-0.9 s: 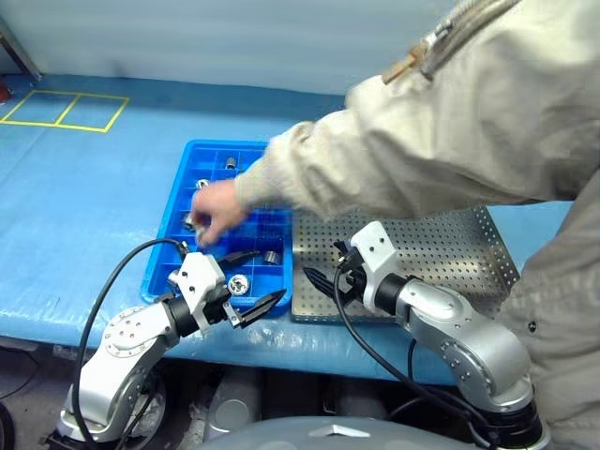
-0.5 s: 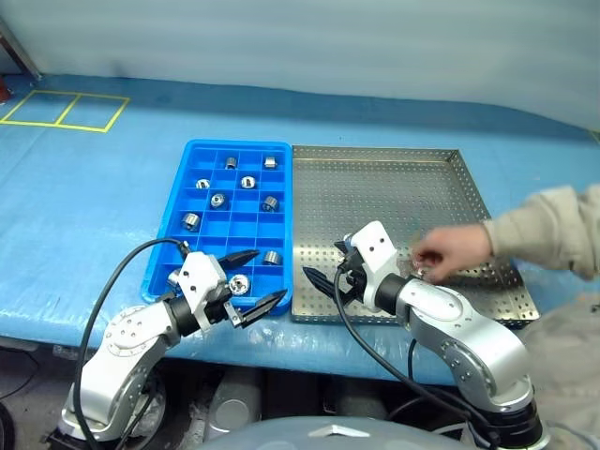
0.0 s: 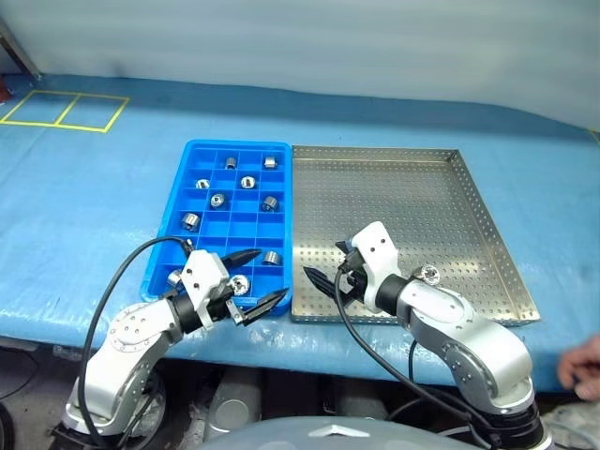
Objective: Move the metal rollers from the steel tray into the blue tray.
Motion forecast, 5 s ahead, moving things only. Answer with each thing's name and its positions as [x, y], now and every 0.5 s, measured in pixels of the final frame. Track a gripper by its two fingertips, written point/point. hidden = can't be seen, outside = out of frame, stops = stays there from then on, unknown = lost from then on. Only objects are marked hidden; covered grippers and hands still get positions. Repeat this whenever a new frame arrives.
shiny metal roller: [427, 275] hidden hidden [420, 271] [439, 284] [457, 298] [465, 302] hidden [412, 265] [362, 239] [311, 212]
shiny metal roller: hidden hidden hidden [335, 243] [305, 223] [275, 202] [277, 222] [250, 224] [230, 230] [237, 229] [245, 227]
left gripper: [289, 288]/[262, 250] [299, 278]/[272, 239] [299, 283]/[272, 246] [297, 287]/[269, 251] [288, 289]/[259, 255] [280, 291]/[248, 260] [292, 285]/[260, 250] [308, 290]/[282, 252] [315, 298]/[291, 257] [297, 290]/[268, 254] [278, 282]/[245, 251]
right gripper: [304, 267]/[336, 244] [336, 234]/[369, 226] [335, 245]/[358, 237] [328, 247]/[344, 238] [298, 228]/[314, 220] [268, 209]/[284, 202] [284, 208]/[304, 194] [367, 218]/[401, 218] [396, 255]/[427, 258] [349, 236]/[374, 234] [303, 217]/[321, 209]

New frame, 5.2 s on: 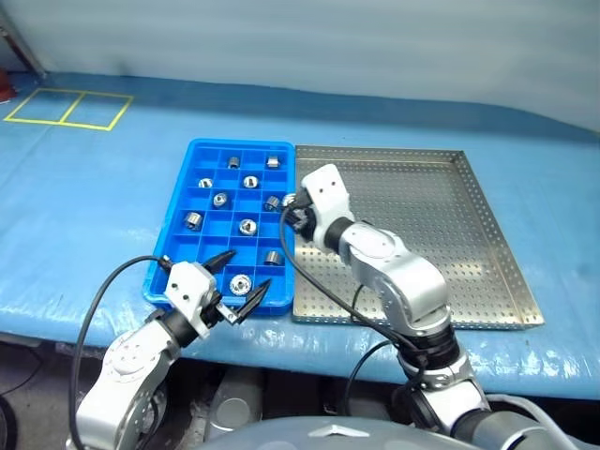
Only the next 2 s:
shiny metal roller: [291, 202] [258, 220] [272, 231] [267, 237] [254, 244]
shiny metal roller: [247, 227] hidden [322, 224] hidden [292, 222]
left gripper: [271, 279]/[235, 250] [257, 288]/[219, 260] [265, 286]/[228, 257] [274, 275]/[239, 244] [281, 262]/[250, 229]
right gripper: [284, 209]/[300, 200] [249, 226]/[267, 217] [263, 237]/[280, 228] [277, 239]/[302, 220] [292, 239]/[323, 215]

